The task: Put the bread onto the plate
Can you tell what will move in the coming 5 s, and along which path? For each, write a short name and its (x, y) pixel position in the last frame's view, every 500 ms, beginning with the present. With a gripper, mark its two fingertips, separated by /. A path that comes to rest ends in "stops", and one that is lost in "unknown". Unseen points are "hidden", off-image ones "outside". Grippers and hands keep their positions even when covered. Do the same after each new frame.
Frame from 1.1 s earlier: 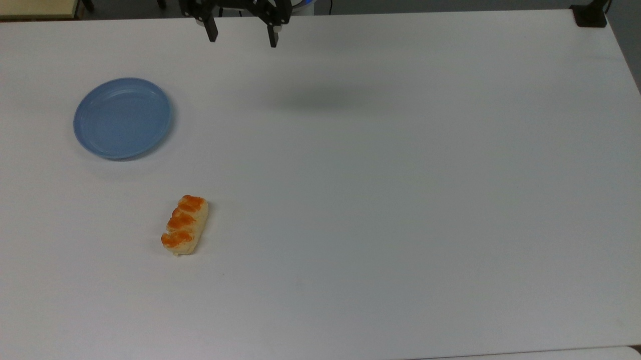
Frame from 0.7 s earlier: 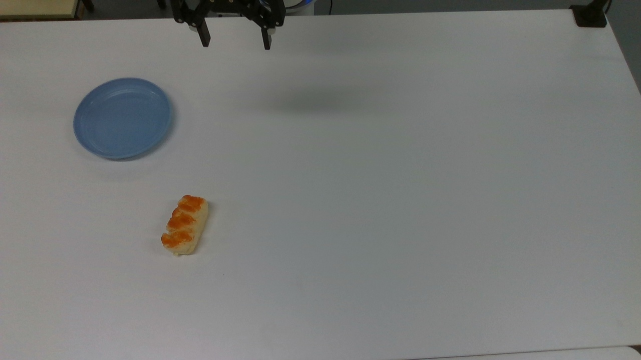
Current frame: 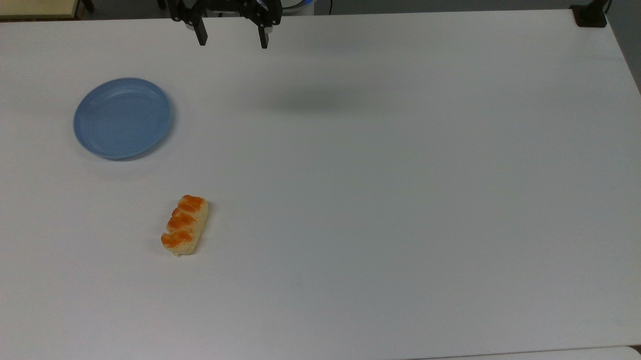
golden bread: (185, 225) (185, 225) (185, 225) (185, 225) (185, 225) (183, 225) (167, 206) (143, 152) (130, 101) (107, 104) (114, 121)
gripper: (205, 41)/(261, 44) (195, 40)/(250, 43) (148, 63)/(203, 73) (127, 144)/(179, 155) (146, 189)/(191, 204) (160, 212)/(200, 228) (164, 219)/(181, 226) (129, 135)/(150, 139) (121, 97)/(141, 97) (94, 104)/(114, 102) (104, 122)/(127, 121)

